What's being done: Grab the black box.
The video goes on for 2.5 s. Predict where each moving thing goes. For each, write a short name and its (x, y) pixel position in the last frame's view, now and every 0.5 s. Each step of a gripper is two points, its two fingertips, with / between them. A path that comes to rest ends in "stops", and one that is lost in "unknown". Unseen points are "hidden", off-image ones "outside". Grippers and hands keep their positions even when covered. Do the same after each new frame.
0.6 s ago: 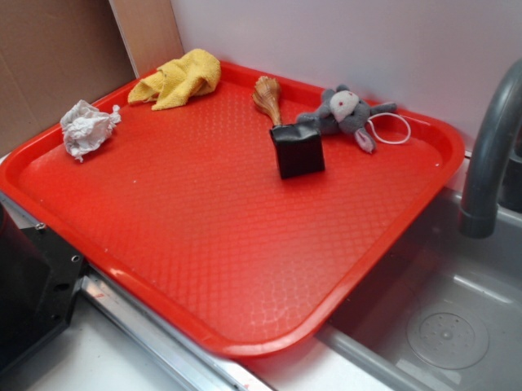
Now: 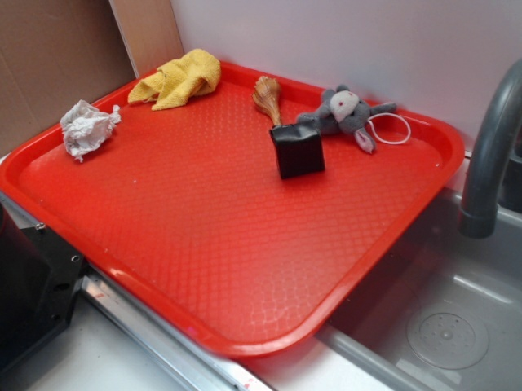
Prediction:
black box: (298, 150) (298, 149) (299, 149) (300, 148) (306, 144) (219, 88)
robot's right gripper: outside (237, 49)/(275, 86) (272, 107)/(300, 144) (285, 150)/(307, 173) (293, 150)/(309, 171) (160, 71)/(180, 87)

